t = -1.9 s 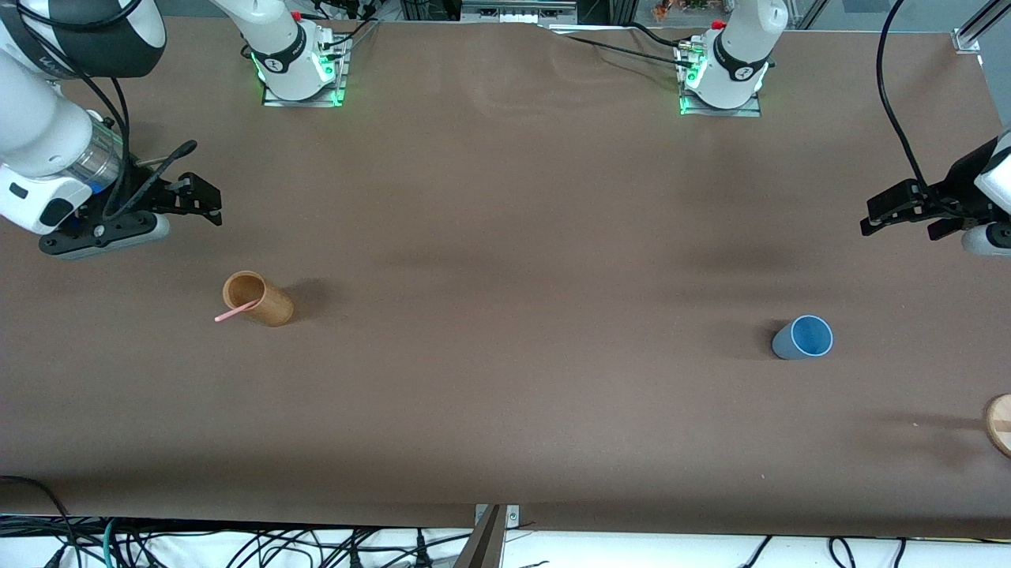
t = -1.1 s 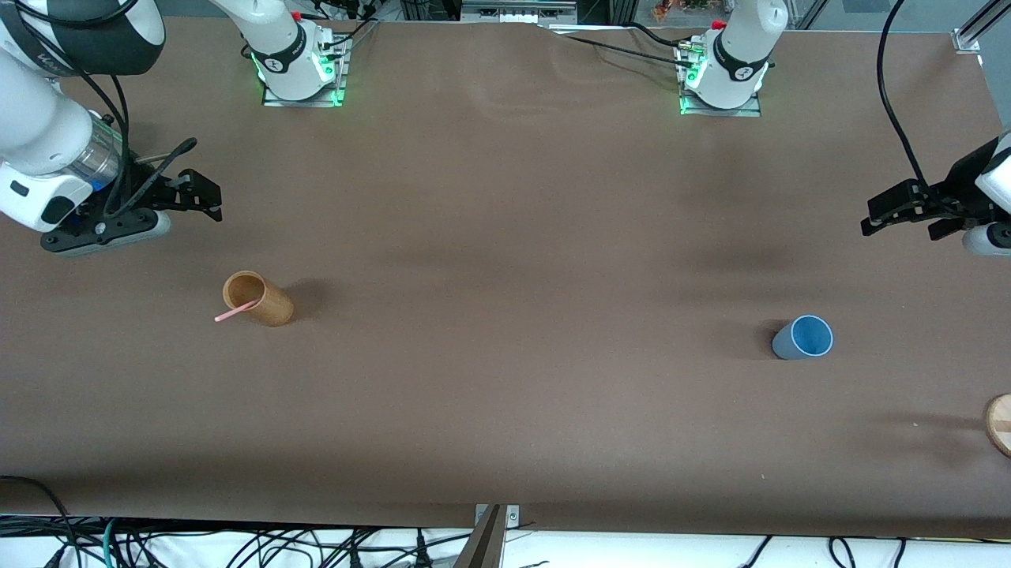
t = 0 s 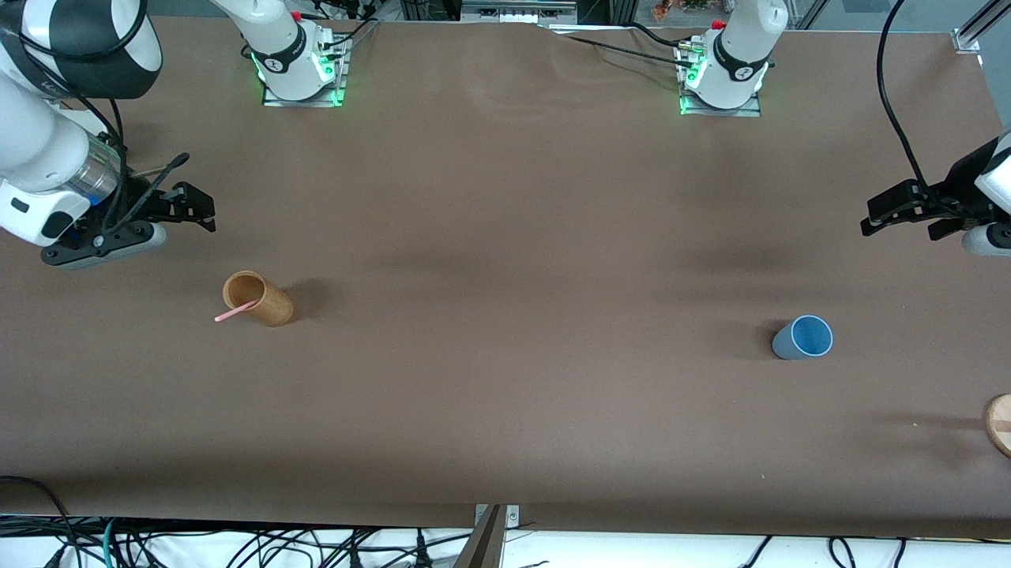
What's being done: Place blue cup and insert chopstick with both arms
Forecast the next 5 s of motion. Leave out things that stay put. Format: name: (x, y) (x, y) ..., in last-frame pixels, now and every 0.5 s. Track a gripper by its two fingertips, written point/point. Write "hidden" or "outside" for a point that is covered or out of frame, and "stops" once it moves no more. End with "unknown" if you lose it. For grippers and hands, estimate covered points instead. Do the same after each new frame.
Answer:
blue cup: (802, 338) (802, 338) (802, 338) (802, 338) (802, 338) (802, 338) (802, 338) (802, 338) (802, 338) (786, 337) (720, 336)
robot's left gripper: (866, 229)/(928, 233) (865, 229)/(928, 233) (865, 229)/(928, 233) (865, 229)/(928, 233) (842, 260)/(900, 263) (787, 316)/(837, 319) (764, 335)/(811, 338) (760, 328)/(806, 331) (770, 326)/(786, 327) (780, 328)/(783, 328) (649, 317)/(652, 318)
robot's right gripper: (152, 242)/(210, 227) (142, 217)/(201, 201) (136, 210)/(195, 194) (135, 210)/(195, 194) (136, 217)/(195, 202) (163, 265)/(217, 253) (188, 308)/(238, 297) (208, 323)/(246, 313) (219, 322)/(248, 315) (231, 320)/(245, 316) (236, 319)/(240, 318)

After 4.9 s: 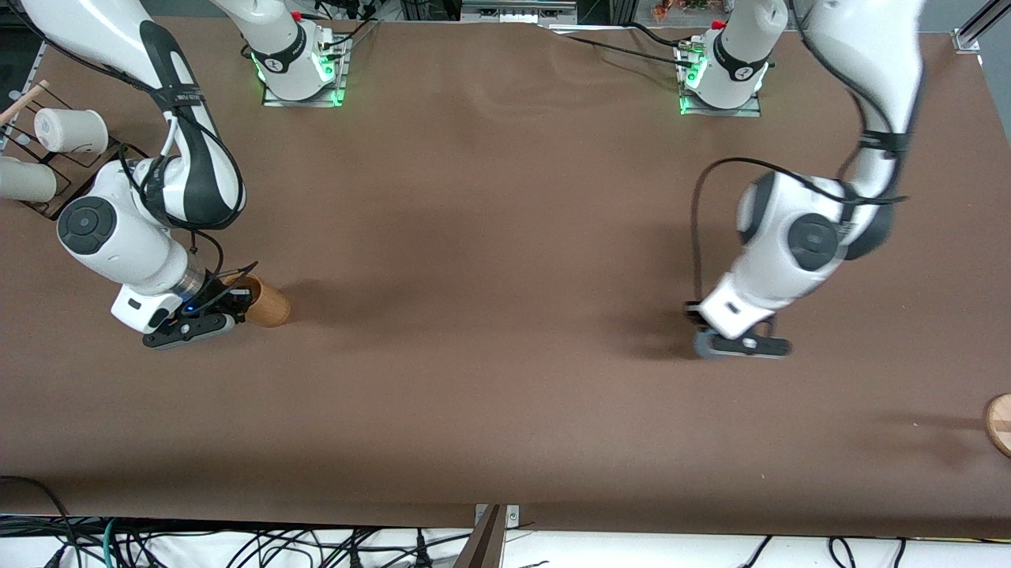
blue cup: (720, 336) hidden hidden hidden hidden (570, 305) stops
pink chopstick: hidden hidden hidden (243, 273) (326, 250) (378, 246) hidden hidden hidden (558, 300) (558, 309)
robot's left gripper: (699, 327)/(702, 327) (557, 294)/(560, 293) (544, 300)/(547, 299) (548, 308)/(557, 305) (531, 310)/(567, 298) (605, 296)/(657, 293) (803, 290)/(864, 295) (894, 250)/(956, 249) (873, 222)/(934, 224) (864, 221)/(924, 224) (864, 225)/(924, 227)
robot's right gripper: (236, 319)/(240, 318) (230, 322)/(234, 321) (210, 305)/(215, 304) (233, 288)/(238, 286) (324, 265)/(328, 264) (374, 260)/(378, 260) (483, 264)/(488, 264) (539, 294)/(543, 294) (545, 294)/(549, 294) (547, 305)/(552, 305) (542, 302)/(566, 303)

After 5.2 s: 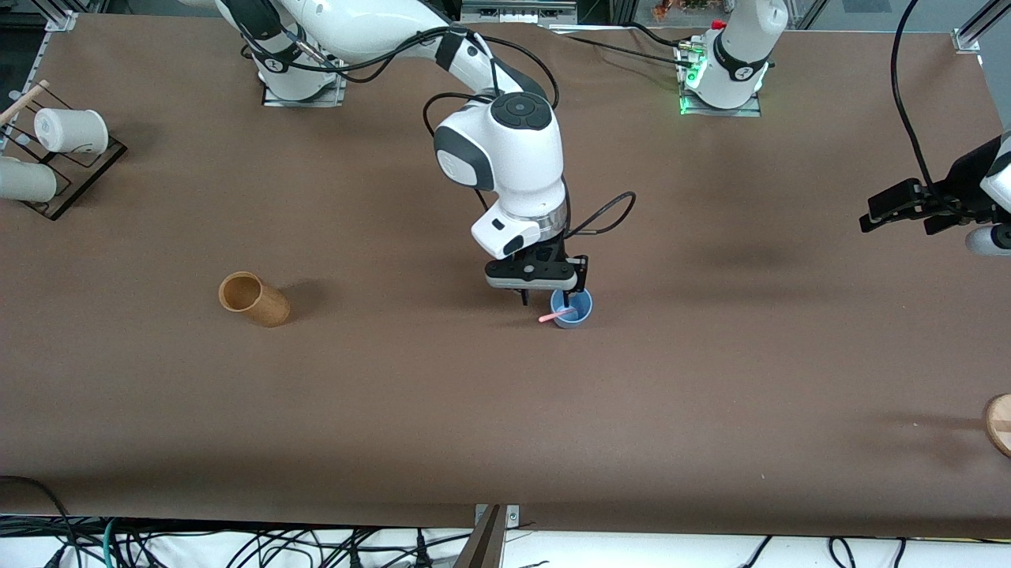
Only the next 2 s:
robot's right gripper: (528, 301)/(565, 303) (402, 292)/(461, 294) (237, 255)/(298, 248) (187, 203)/(250, 196) (178, 201)/(242, 196)

